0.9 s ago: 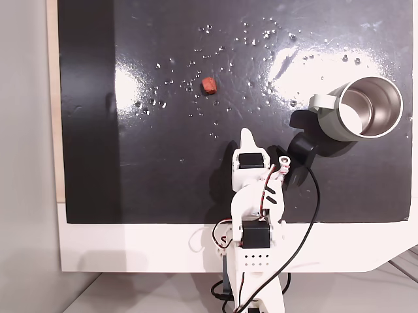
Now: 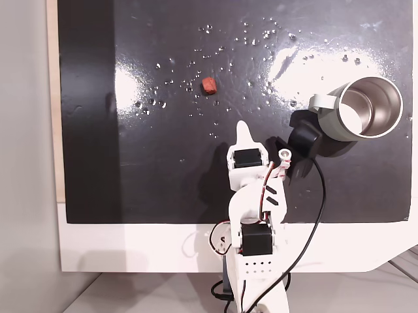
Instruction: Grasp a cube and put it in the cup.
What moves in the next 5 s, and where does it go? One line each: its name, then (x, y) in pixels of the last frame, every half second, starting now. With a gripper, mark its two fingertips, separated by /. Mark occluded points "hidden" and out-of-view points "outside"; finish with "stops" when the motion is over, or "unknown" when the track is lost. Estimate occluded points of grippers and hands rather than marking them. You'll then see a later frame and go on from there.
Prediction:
white robot gripper: (241, 121)/(242, 125) (233, 93)/(235, 98) (229, 81)/(228, 89) (221, 70)/(217, 93) (217, 67)/(213, 95) (212, 68)/(210, 98) (211, 72)/(209, 96) (210, 76)/(209, 93) (210, 80)/(209, 93) (209, 71)/(208, 85) (226, 67)/(223, 82)

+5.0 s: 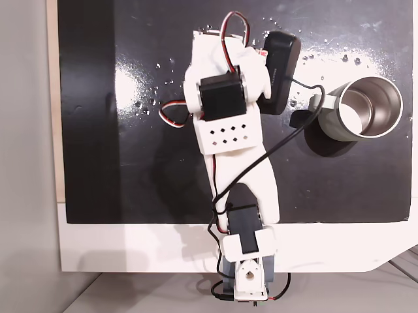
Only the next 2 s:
small red cube: hidden hidden (371, 93) (357, 105) (343, 118)
white robot gripper: (226, 67)/(223, 82) (295, 65)/(288, 80) (377, 86)/(366, 100) (381, 88)/(365, 106) (385, 91)/(364, 113)

